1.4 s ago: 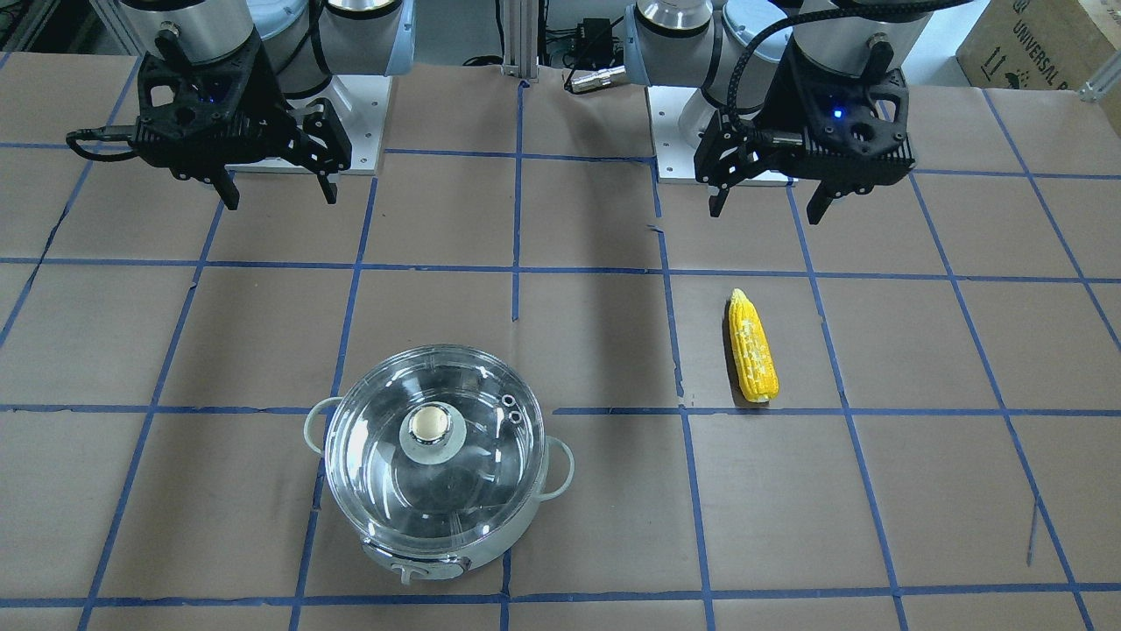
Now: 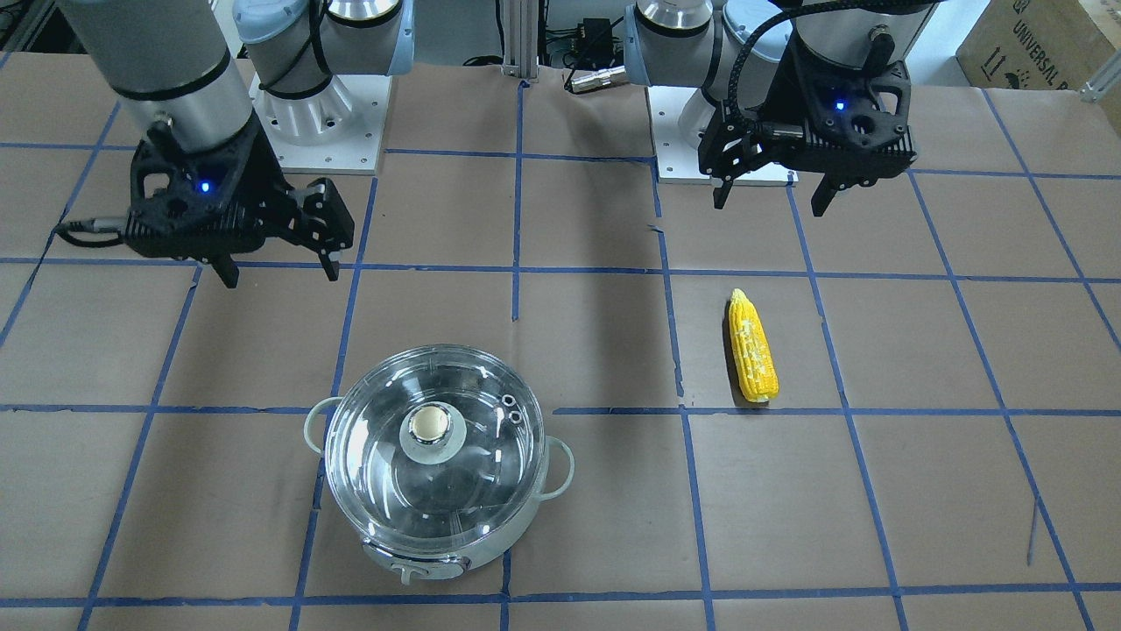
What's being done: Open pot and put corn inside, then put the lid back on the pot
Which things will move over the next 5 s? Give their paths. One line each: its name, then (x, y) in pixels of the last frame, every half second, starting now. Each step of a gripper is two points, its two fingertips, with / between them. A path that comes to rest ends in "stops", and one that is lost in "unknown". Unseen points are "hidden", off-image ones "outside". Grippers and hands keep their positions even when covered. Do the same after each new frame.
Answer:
glass pot lid: (433, 443) (433, 443) (433, 443) (433, 443) (433, 443) (387, 424) (341, 404) (256, 370) (163, 330) (177, 326) (167, 327)
robot's left gripper: (810, 211)/(721, 204) (810, 211)/(721, 204) (809, 208)/(720, 201) (810, 208)/(721, 201) (809, 208)/(720, 201) (809, 208)/(720, 201) (809, 208)/(720, 201) (799, 232)/(714, 225) (813, 329)/(743, 321) (800, 354)/(739, 349) (780, 361)/(726, 357)
robot's right gripper: (328, 276)/(234, 280) (375, 394)/(281, 400) (445, 445)/(361, 452) (456, 442)/(376, 449) (452, 439)/(383, 446) (440, 443)/(396, 448) (412, 419)/(363, 425) (233, 353)/(168, 359) (170, 296)/(105, 300) (182, 307)/(123, 310) (151, 301)/(98, 302)

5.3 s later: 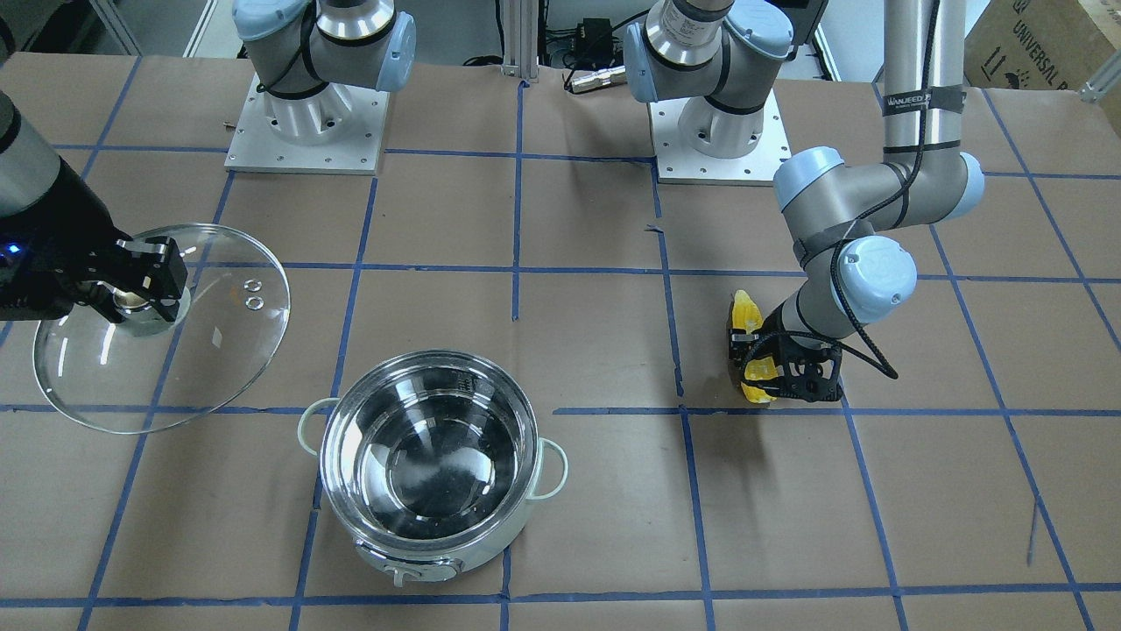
glass pot lid: (161, 328) (164, 329) (168, 330) (170, 330) (172, 330) (173, 331) (187, 335) (210, 342) (276, 363) (349, 386) (422, 408)
yellow corn cob: (751, 347) (750, 359) (661, 393) (581, 421) (531, 438) (481, 455) (459, 462) stops
robot's left gripper: (770, 363)/(734, 360) (761, 373)/(742, 371) (691, 406)/(669, 404) (562, 436)/(541, 435) (478, 455)/(457, 454) (475, 460)/(429, 457) (547, 445)/(464, 439) (762, 352)/(675, 337) (833, 208)/(746, 200) (833, 202)/(744, 195) (822, 216)/(731, 207)
robot's right gripper: (164, 313)/(113, 313) (167, 315)/(117, 315) (170, 315)/(120, 315) (173, 315)/(124, 316) (174, 316)/(125, 316) (175, 316)/(125, 316) (175, 316)/(126, 316) (206, 326)/(155, 324) (321, 338)/(274, 335) (414, 372)/(371, 371) (427, 403)/(384, 402)

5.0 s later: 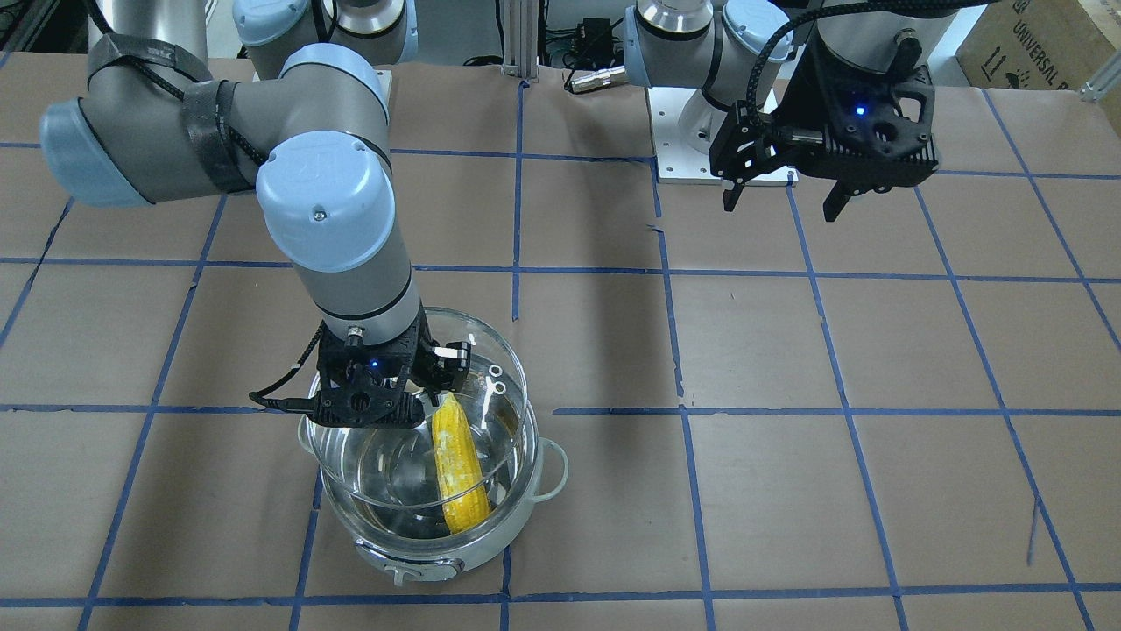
glass pot lid: (422, 408) (425, 424) (428, 436) stops
robot's right gripper: (427, 403)/(384, 402) (428, 423)/(385, 422) (431, 438)/(388, 437) (433, 447)/(389, 446) (436, 450)/(392, 449) (436, 447)/(393, 446) (443, 441)/(400, 440) (449, 439)/(382, 438) (389, 458)/(294, 460) (313, 369)/(214, 367) (305, 229)/(207, 229)

